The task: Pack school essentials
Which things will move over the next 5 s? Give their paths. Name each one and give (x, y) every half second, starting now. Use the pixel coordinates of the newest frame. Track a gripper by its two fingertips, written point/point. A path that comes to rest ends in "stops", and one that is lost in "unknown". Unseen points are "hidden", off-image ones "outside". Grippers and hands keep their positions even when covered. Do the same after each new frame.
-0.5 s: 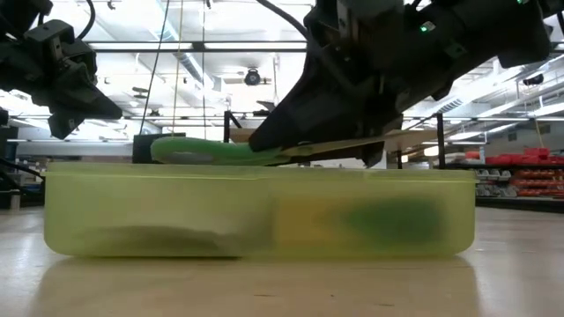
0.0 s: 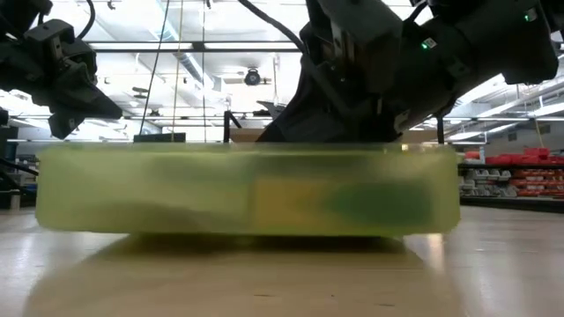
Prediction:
green-handled scissors: (259, 174) (256, 181) (254, 187) stops
translucent yellow-green pencil case: (248, 190) (247, 199) (245, 207) (244, 212) stops
robot's right gripper: (248, 167)/(260, 178) (248, 168)/(260, 180) (251, 168)/(262, 180) (260, 157)/(265, 167) (262, 113)/(265, 122) (333, 32)/(330, 49) outside/(397, 19) outside (450, 6)/(450, 6) (456, 25)/(456, 25) (441, 73)/(441, 73)

